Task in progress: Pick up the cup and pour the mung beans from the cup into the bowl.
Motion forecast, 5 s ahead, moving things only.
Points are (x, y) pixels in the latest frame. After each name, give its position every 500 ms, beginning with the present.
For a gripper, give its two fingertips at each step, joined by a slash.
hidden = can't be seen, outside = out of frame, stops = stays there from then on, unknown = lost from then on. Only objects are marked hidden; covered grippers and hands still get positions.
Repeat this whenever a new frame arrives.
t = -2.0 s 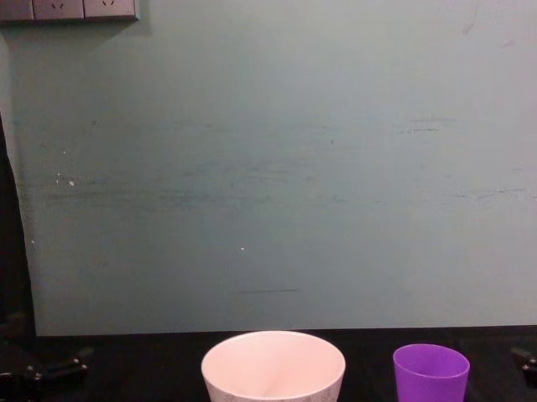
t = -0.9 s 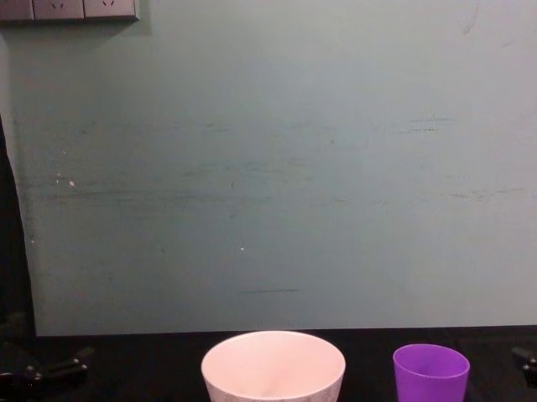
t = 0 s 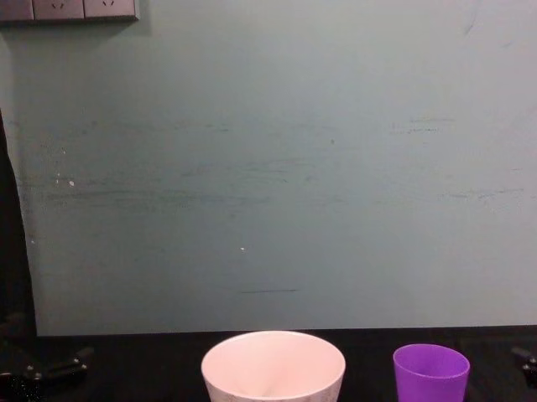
purple plastic cup: (430, 389) (430, 389) (430, 389) (430, 389) (430, 389) (430, 387) (425, 360) (411, 304) (399, 275) stops
robot's right gripper: (517, 356)/outside (517, 356)/outside (524, 378)/outside outside/(506, 383) outside/(463, 373) (399, 389)/(445, 371) (397, 361)/(438, 345) (382, 287)/(422, 270) (371, 267)/(411, 251) stops

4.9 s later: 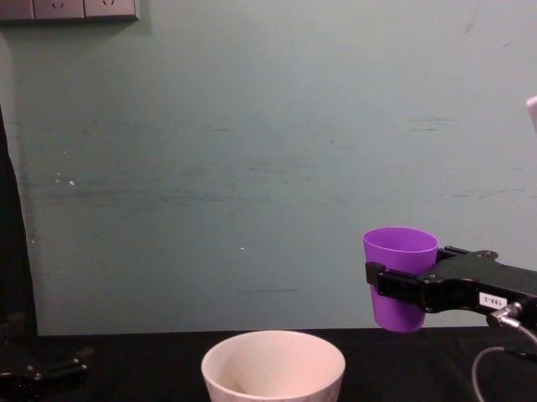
purple plastic cup: (400, 278) (400, 278) (400, 278) (400, 278) (400, 278) (400, 278) (400, 278) (400, 278) (400, 278) (395, 275) (365, 272)
robot's right gripper: (372, 269)/(412, 253) (372, 269)/(412, 253) (372, 269)/(413, 253) (372, 269)/(413, 253) (372, 269)/(413, 253) (372, 269)/(413, 253) (372, 269)/(413, 253) (372, 269)/(413, 253) (372, 269)/(413, 253) (371, 268)/(411, 252) (338, 276)/(375, 245)

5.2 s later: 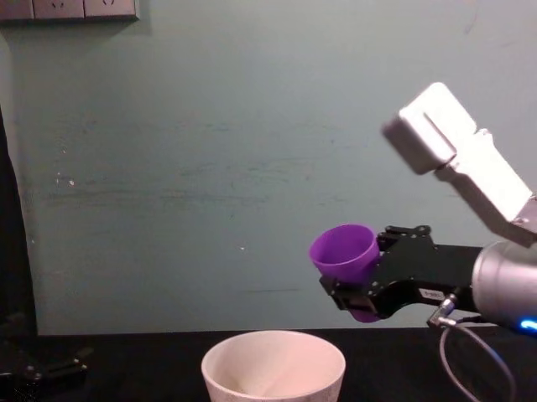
purple plastic cup: (351, 271) (320, 286) (304, 305) (300, 310) (299, 308) (297, 305) (295, 304) (293, 303) (291, 302) stops
robot's right gripper: (328, 282)/(360, 244) (303, 312)/(322, 260) (292, 340)/(296, 282) (291, 343)/(291, 285) (290, 339)/(286, 281) (291, 336)/(284, 279) (291, 337)/(281, 280) (291, 338)/(279, 282) (292, 338)/(277, 282) (291, 336)/(274, 280) (291, 337)/(272, 282)

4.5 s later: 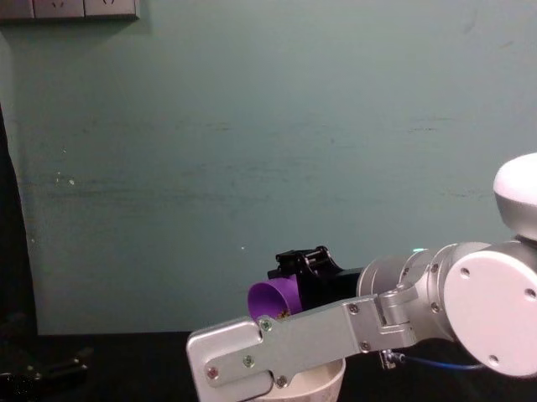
purple plastic cup: (290, 300) (289, 301) (288, 303) (287, 304) (288, 304) (305, 298) (389, 292) (414, 342) (413, 352) (411, 361) (410, 368)
mung beans: (286, 317) (284, 322) (281, 326) (277, 335) (274, 343) hidden (269, 398) stops
robot's right gripper: (291, 336)/(274, 280) (291, 337)/(272, 282) (287, 340)/(266, 286) (290, 340)/(267, 287) (295, 340)/(267, 290) (296, 323)/(266, 275) (372, 301)/(385, 244) (392, 357)/(427, 325) (386, 344)/(423, 322) (383, 355)/(422, 339) (382, 362)/(422, 345)

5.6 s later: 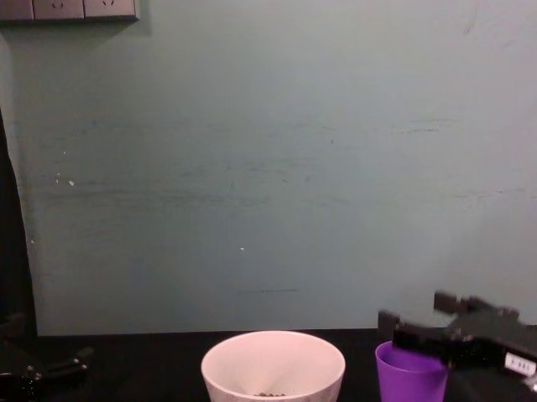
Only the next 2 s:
robot's right gripper: (383, 322)/(436, 301) (447, 264)/(508, 242) (474, 330)/(535, 305) stops

